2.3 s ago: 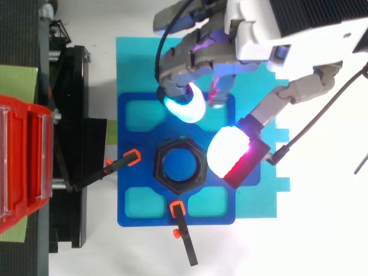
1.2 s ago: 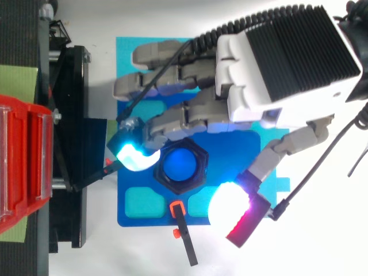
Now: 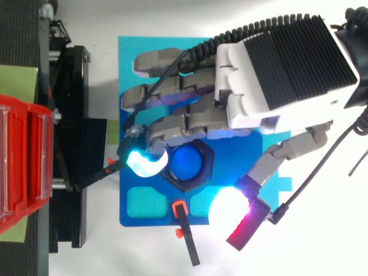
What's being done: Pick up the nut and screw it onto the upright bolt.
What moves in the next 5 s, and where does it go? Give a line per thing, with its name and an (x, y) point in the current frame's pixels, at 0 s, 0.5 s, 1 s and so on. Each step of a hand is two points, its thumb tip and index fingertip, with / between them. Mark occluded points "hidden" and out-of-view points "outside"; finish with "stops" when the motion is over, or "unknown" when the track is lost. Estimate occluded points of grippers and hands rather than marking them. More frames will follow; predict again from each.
black hex nut: (187, 163) (187, 166) (185, 168) (182, 170) (181, 168) (180, 164) (180, 164) (180, 164) (180, 164) (179, 164) (182, 165)
five-fingered robot hand: (219, 225)/(151, 169) (217, 216)/(158, 152) (216, 207)/(163, 144) (219, 200)/(180, 138) (226, 184)/(166, 125) (235, 164)/(144, 110) (230, 172)/(145, 125) (226, 181)/(146, 140) (221, 189)/(147, 155) (213, 193)/(147, 155) (210, 196)/(152, 152)

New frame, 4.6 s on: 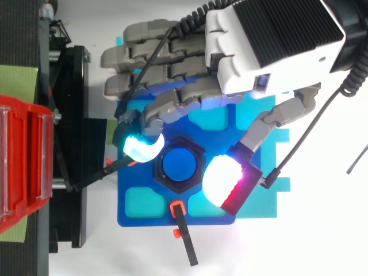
five-fingered robot hand: (212, 194)/(147, 155) (210, 197)/(154, 152) (214, 166)/(191, 124) (221, 139)/(169, 91) (218, 158)/(135, 112) (212, 190)/(137, 148) (209, 198)/(144, 157) (209, 193)/(162, 150) (211, 170)/(180, 126) (212, 159)/(164, 113) (207, 173)/(131, 128)

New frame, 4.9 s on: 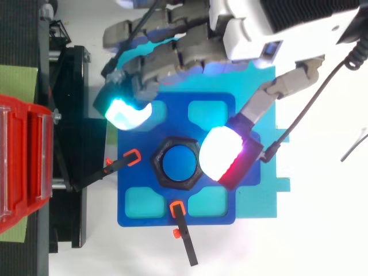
five-fingered robot hand: (208, 168)/(130, 123) (205, 190)/(135, 148) (206, 187)/(157, 144) (206, 178)/(177, 131) (209, 167)/(189, 121) (213, 159)/(149, 108) (213, 164)/(128, 116) (211, 175)/(141, 136) (212, 167)/(159, 128) (213, 160)/(177, 119) (216, 142)/(171, 98)

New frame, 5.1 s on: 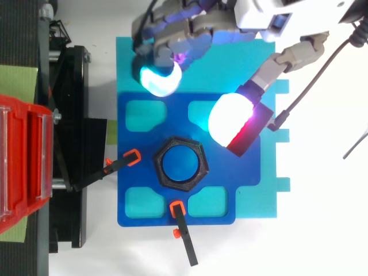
five-fingered robot hand: (217, 136)/(162, 89) (213, 156)/(131, 113) (206, 191)/(134, 151) (205, 203)/(146, 161) (204, 205)/(148, 160) (204, 198)/(154, 151) (208, 186)/(169, 137) (211, 173)/(180, 125) (208, 176)/(136, 120) (201, 192)/(124, 141) (198, 206)/(135, 161)

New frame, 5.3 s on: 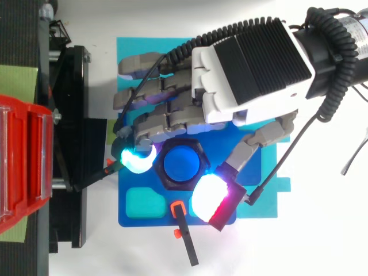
five-fingered robot hand: (199, 211)/(141, 166) (199, 202)/(148, 154) (202, 192)/(162, 140) (200, 195)/(139, 143) (199, 198)/(117, 145) (201, 202)/(129, 154) (201, 204)/(144, 158) (205, 188)/(161, 137) (205, 188)/(147, 137) (205, 188)/(134, 136) (207, 191)/(133, 140)

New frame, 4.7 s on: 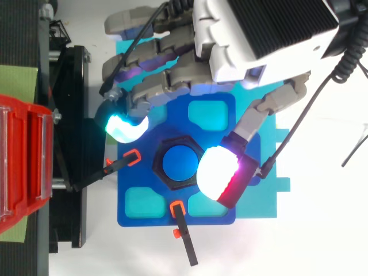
five-fingered robot hand: (205, 189)/(128, 136) (208, 192)/(136, 143) (209, 197)/(141, 148) (211, 186)/(167, 138) (211, 181)/(175, 137) (209, 187)/(153, 147) (207, 193)/(131, 157) (209, 196)/(131, 165) (208, 190)/(138, 158) (208, 182)/(153, 147) (212, 166)/(182, 130)

